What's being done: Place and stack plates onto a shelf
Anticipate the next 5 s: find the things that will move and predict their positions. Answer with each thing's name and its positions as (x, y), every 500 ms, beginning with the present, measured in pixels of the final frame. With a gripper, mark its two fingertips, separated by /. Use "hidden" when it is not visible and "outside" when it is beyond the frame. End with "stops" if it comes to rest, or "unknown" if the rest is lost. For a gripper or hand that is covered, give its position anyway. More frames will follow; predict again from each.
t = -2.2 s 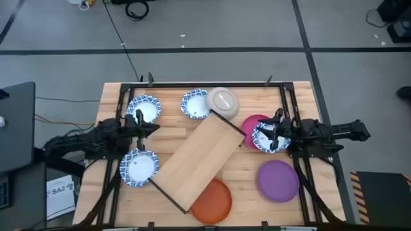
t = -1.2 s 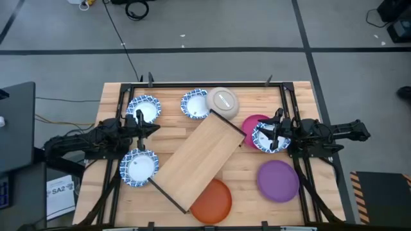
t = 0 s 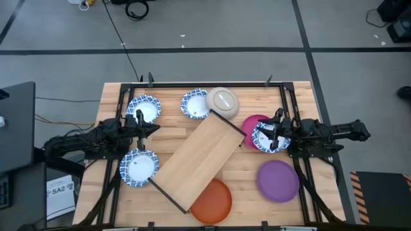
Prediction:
robot's right gripper: (256, 127)/(257, 120) (256, 126)/(257, 120) (259, 120)/(261, 114) (266, 123)/(264, 113) (251, 152)/(248, 142) (245, 175)/(245, 167) (237, 188)/(240, 180) (231, 192)/(234, 184) (228, 192)/(232, 185) (226, 193)/(230, 186) (227, 191)/(229, 187)

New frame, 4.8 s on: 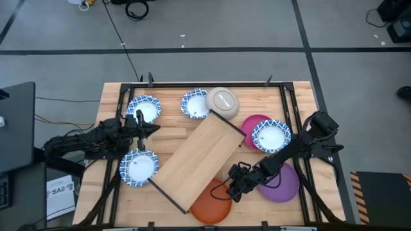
orange plate: (210, 201) (213, 203) (217, 206) (218, 207) (229, 208) (239, 200) (237, 179) (228, 152) (222, 137) (218, 138) (217, 139)
robot's right gripper: (226, 192)/(230, 187) (227, 190)/(229, 188) (228, 189)/(228, 189) (229, 191)/(229, 191) (237, 189)/(237, 189) (248, 182)/(248, 182) (243, 162)/(243, 162) (239, 130)/(239, 130) (231, 115)/(231, 114) (227, 120)/(227, 120) (226, 121)/(226, 121)

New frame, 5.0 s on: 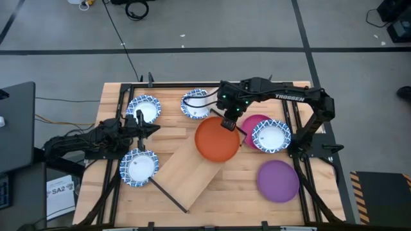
robot's left gripper: (160, 127)/(161, 127) (160, 127)/(161, 127) (160, 127)/(160, 127) (160, 127)/(161, 127) (160, 127)/(160, 127) (160, 127)/(161, 127) (160, 126)/(160, 126) (159, 124)/(160, 125) (155, 114)/(156, 117) (153, 109)/(156, 114) (157, 110)/(161, 114)
robot's right gripper: (226, 121)/(226, 121) (225, 121)/(225, 120) (225, 121)/(225, 120) (224, 122)/(226, 119) (224, 121)/(227, 114) (227, 117)/(231, 110) (239, 112)/(242, 103) (244, 124)/(247, 116) (245, 126)/(247, 118) stops

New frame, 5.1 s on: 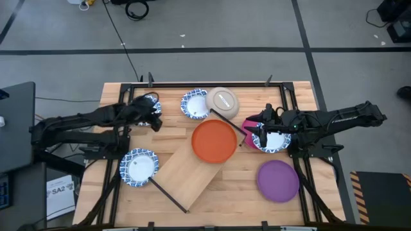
blue-patterned paper plate: (144, 110) (144, 110) (143, 110) (143, 110) (143, 109) (142, 109) (142, 108) (144, 106) (157, 101) (171, 119) (171, 147)
robot's left gripper: (157, 110)/(162, 114) (155, 111)/(159, 114) (156, 115)/(160, 118) (154, 117)/(158, 120) (154, 117)/(157, 120) (155, 118)/(156, 119) (155, 119)/(155, 119) (154, 114)/(154, 114) (167, 110)/(167, 110) (173, 135)/(173, 135) (167, 165)/(167, 165)

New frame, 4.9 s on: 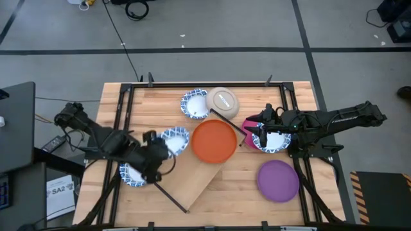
blue-patterned paper plate: (170, 143) (175, 162) (181, 170) (183, 175) (181, 175) (177, 174) stops
robot's left gripper: (167, 159)/(167, 159) (170, 179)/(170, 179) (173, 189)/(173, 189) (171, 192)/(171, 192) (171, 191)/(171, 193) (172, 188)/(171, 197) (174, 189)/(173, 199) (170, 163)/(169, 174) (159, 143)/(160, 153) (155, 122)/(158, 131) (156, 115)/(159, 123)
robot's right gripper: (244, 127)/(246, 119) (244, 127)/(246, 119) (244, 127)/(246, 119) (244, 127)/(246, 119) (244, 127)/(246, 119) (244, 127)/(246, 119) (244, 127)/(246, 119) (244, 128)/(246, 119) (243, 131)/(246, 115) (248, 114)/(256, 98) (249, 110)/(256, 95)

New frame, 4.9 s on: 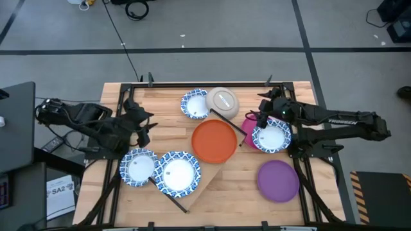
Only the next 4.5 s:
robot's right gripper: (250, 110)/(257, 95) (244, 112)/(250, 97) (240, 116)/(246, 102) (235, 118)/(239, 104) (229, 120)/(231, 106) (228, 121)/(230, 107) (227, 122)/(228, 108) stops

